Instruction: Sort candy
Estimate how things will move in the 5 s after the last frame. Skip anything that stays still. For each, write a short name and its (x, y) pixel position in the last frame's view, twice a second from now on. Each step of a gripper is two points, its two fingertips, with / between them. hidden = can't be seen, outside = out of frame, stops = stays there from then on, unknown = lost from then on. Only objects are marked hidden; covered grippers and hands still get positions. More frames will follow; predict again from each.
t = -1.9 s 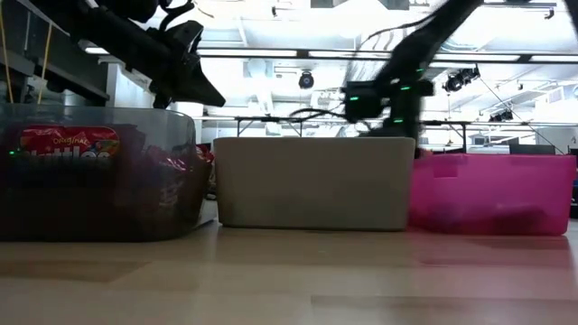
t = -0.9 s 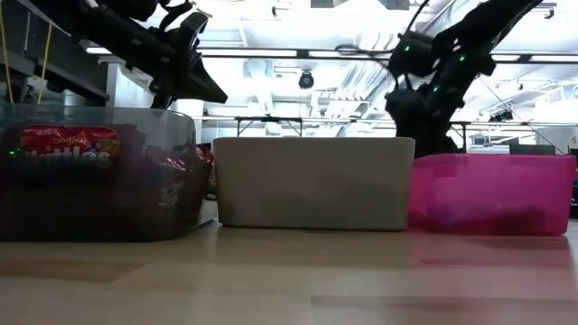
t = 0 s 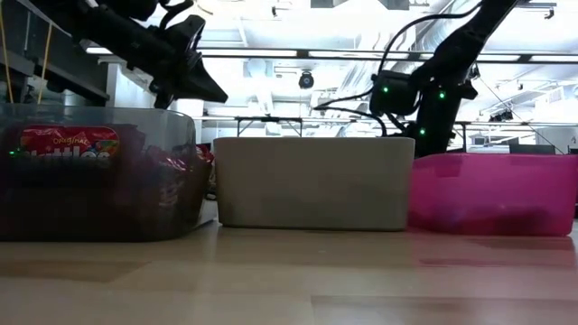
gray candy packet: hidden (387, 114) (442, 107) hidden hidden hidden hidden hidden hidden hidden hidden
robot's left gripper: (226, 99)/(226, 99) (236, 79)/(236, 79) (235, 80)/(235, 80) (238, 71)/(238, 71) (259, 59)/(264, 54) (274, 120)/(280, 117) (272, 188)/(273, 188) (273, 198)/(273, 198) (237, 210)/(237, 210) (199, 208)/(199, 208) (226, 159)/(226, 159)
robot's right gripper: (401, 216)/(413, 215) (382, 141)/(382, 142) (417, 91)/(418, 95) (441, 126)/(450, 137) (407, 78)/(416, 90) (386, 70)/(400, 84) (386, 71)/(402, 87) (383, 76)/(400, 91) (381, 75)/(397, 91) stops

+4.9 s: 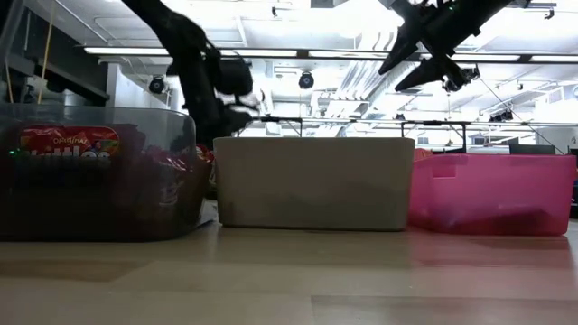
white and blue candy packet: hidden hidden hidden hidden (246, 109) (330, 99) (420, 88) (459, 87) hidden hidden hidden
robot's left gripper: (219, 179)/(219, 179) (223, 156)/(218, 157) (228, 194)/(211, 198) (219, 208)/(211, 209) (233, 122)/(233, 122) (316, 77)/(316, 77) (435, 86)/(435, 85) (445, 94)/(448, 92) (399, 84)/(409, 71) outside outside
robot's right gripper: (380, 75)/(395, 90) (379, 74)/(393, 90) (380, 76)/(394, 91) (382, 78)/(396, 93) (383, 79)/(397, 94) (383, 46)/(393, 63) (390, 31)/(401, 50) (390, 30)/(400, 49) (390, 31)/(400, 49) (389, 26)/(397, 47) (390, 26)/(395, 44)

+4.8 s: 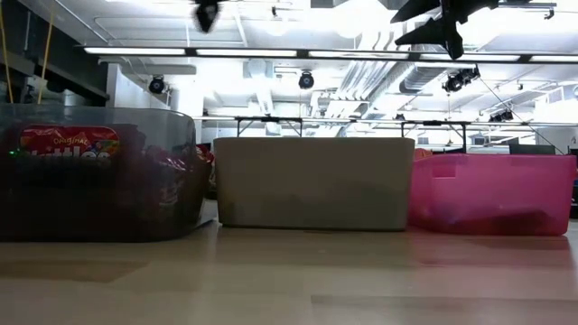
robot's left gripper: outside outside outside (144, 26)/(144, 26) (149, 49)/(148, 49) stops
robot's right gripper: (389, 25)/(395, 43) (392, 28)/(397, 46) (400, 37)/(405, 55) (437, 37)/(437, 38) (467, 14)/(467, 14) (443, 50)/(443, 50) (448, 117)/(448, 117) (451, 127)/(451, 127) stops

